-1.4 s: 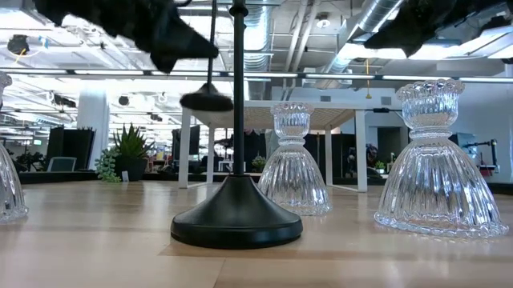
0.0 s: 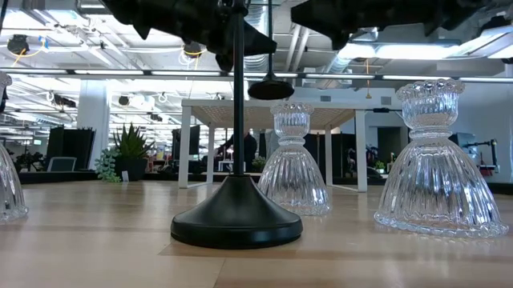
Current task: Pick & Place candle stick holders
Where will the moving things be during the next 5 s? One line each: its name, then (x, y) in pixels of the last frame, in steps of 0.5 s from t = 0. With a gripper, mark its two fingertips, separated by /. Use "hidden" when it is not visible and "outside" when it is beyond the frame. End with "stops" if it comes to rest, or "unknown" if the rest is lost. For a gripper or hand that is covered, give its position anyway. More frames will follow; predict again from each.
black metal candlestick holder: (271, 29) (271, 27) (271, 27) (286, 20) (294, 25) (287, 42) (276, 59) (272, 72) stops
robot's left gripper: (272, 47)/(272, 47) (273, 45)/(273, 44) (273, 45)/(273, 44) (261, 39)/(261, 36) outside outside stops
robot's right gripper: (290, 14)/(290, 19) (263, 11)/(265, 21) (262, 13)/(262, 14) outside (284, 15)/(284, 15) (286, 30)/(286, 30) (267, 51)/(267, 51) (266, 70)/(266, 70) (267, 72)/(267, 72) (267, 77)/(269, 79) (281, 56)/(284, 61)

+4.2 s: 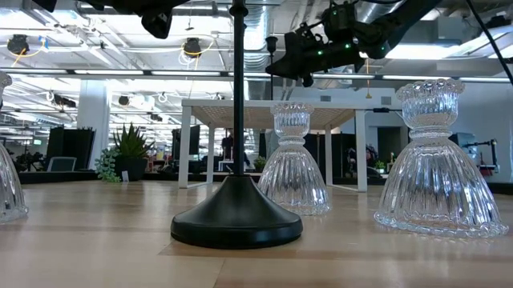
robot's left gripper: outside outside outside outside (183, 13)/(183, 13) (150, 15)/(149, 15) (155, 16)/(155, 16) (136, 7)/(135, 7) (165, 27)/(165, 27) (198, 32)/(197, 32) (199, 49)/(199, 49)
robot's right gripper: (267, 73)/(267, 73) (270, 75)/(273, 78) (293, 43)/(297, 49) (334, 23)/(334, 23) (346, 17)/(346, 17) (356, 24)/(356, 24) (362, 10)/(362, 10) (367, 5)/(367, 5) (360, 8)/(360, 8) stops

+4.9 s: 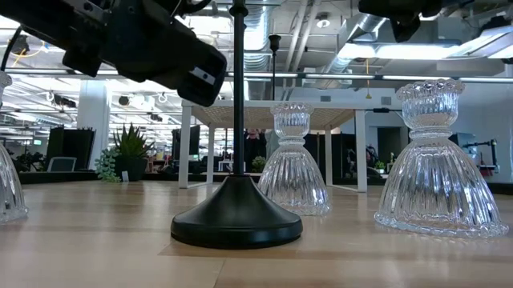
black metal candlestick holder: (238, 104) (238, 104) (238, 104) (239, 104) (242, 104) (230, 69) (213, 12) (229, 0) (253, 5) (264, 6) (265, 6)
robot's left gripper: (199, 49)/(199, 49) (208, 68)/(207, 67) (223, 51)/(206, 42) (256, 43)/(226, 22) (275, 72)/(248, 51) (265, 53)/(262, 50) outside outside outside outside outside
robot's right gripper: (360, 6)/(360, 6) (360, 5)/(360, 5) (360, 6)/(360, 6) (360, 6)/(360, 6) (361, 6)/(361, 6) (361, 6)/(361, 6) (361, 6)/(361, 6) (356, 11)/(356, 11) (317, 27)/(317, 29) (299, 13)/(299, 28) (272, 6)/(272, 23)

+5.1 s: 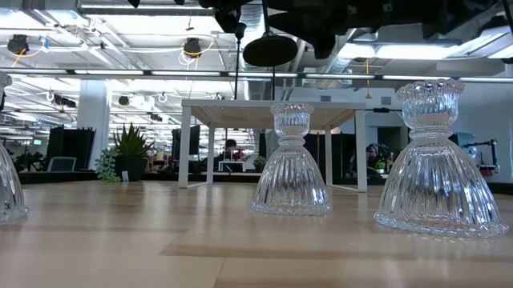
black metal candlestick holder: (265, 6) (265, 6) (270, 6) (282, 4) (294, 2) (301, 14) (306, 27) (320, 39) (322, 59) (316, 77) (307, 84)
robot's right gripper: (266, 6)/(267, 22) (251, 13)/(252, 23) (253, 15)/(253, 16) (254, 14)/(254, 15) (284, 2)/(284, 2) (296, 15)/(296, 15) (297, 42)/(297, 42) (312, 52)/(312, 52) (314, 69)/(314, 69) (309, 88)/(309, 88) (301, 97)/(301, 97)

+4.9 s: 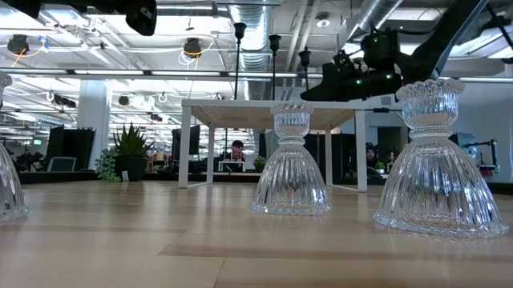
robot's left gripper: outside outside outside outside outside outside outside outside (64, 6)/(63, 6) (33, 53)/(32, 53) outside
robot's right gripper: (300, 96)/(300, 96) (302, 98)/(302, 99) (302, 100)/(303, 101) (317, 84)/(319, 85) (335, 63)/(335, 66) (341, 39)/(340, 40) (361, 21)/(361, 21) (353, 42)/(353, 42) (339, 49)/(339, 49) (332, 50)/(332, 50) (324, 42)/(324, 42)

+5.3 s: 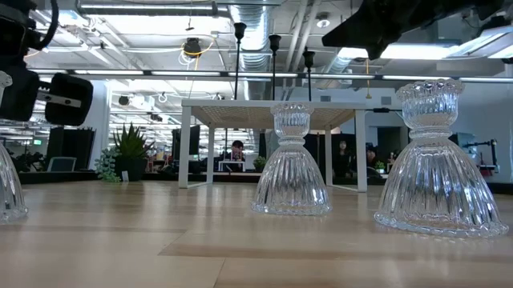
clear ribbed glass candlestick holder: (0, 149) (0, 149) (0, 149) (0, 149) (0, 148) (0, 148) (0, 148) (1, 147) (3, 143) (19, 131) (79, 99)
robot's left gripper: outside (10, 122)/outside (34, 138)/outside (50, 135)/outside (45, 125)/outside (56, 108)/outside (50, 139)/outside (46, 131)/outside (21, 122)/outside (36, 124)/outside (93, 72)/(51, 48)

